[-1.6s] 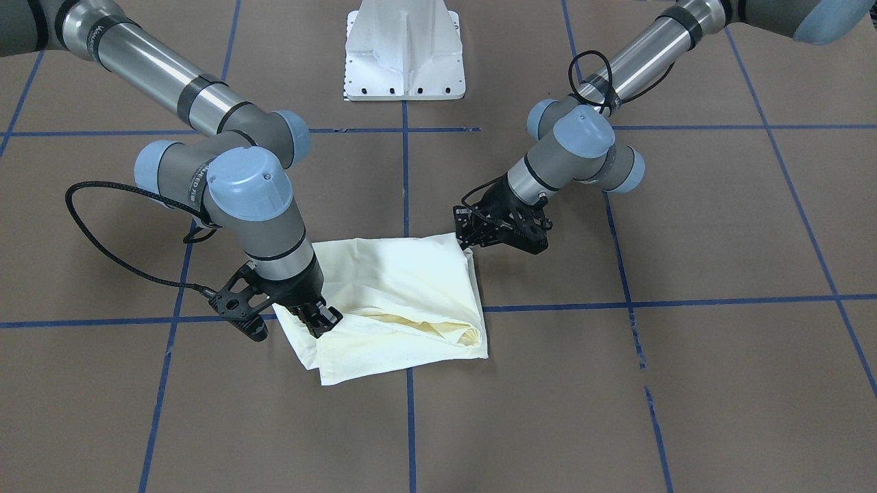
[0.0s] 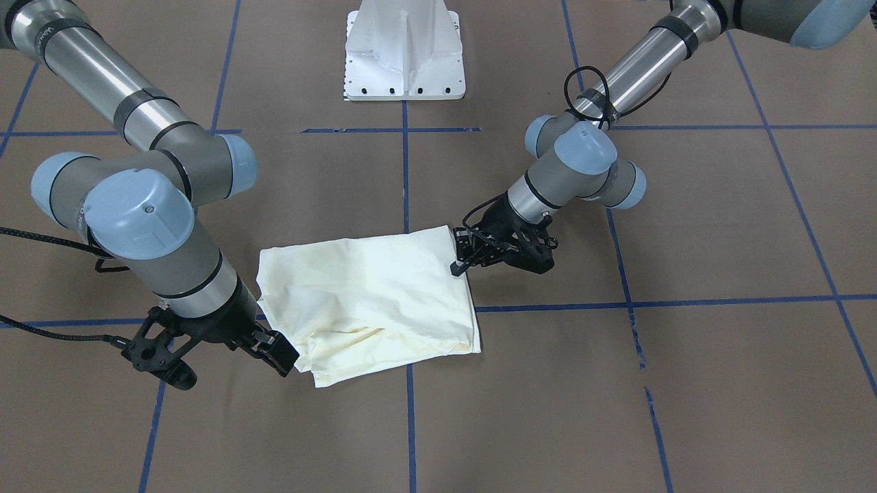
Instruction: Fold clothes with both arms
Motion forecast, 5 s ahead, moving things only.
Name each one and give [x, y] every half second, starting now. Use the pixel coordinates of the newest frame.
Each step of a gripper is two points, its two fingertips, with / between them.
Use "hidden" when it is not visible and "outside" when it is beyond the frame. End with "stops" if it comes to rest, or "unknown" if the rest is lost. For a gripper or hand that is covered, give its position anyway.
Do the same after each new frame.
robot's left gripper: [452, 274]/[452, 274] [466, 271]/[466, 271] [518, 272]/[518, 272] [718, 317]/[718, 317] outside outside outside outside outside outside outside
robot's right gripper: [286, 369]/[240, 345] [286, 368]/[240, 345] [254, 369]/[206, 348] [57, 370]/[3, 355] outside outside outside outside outside outside outside

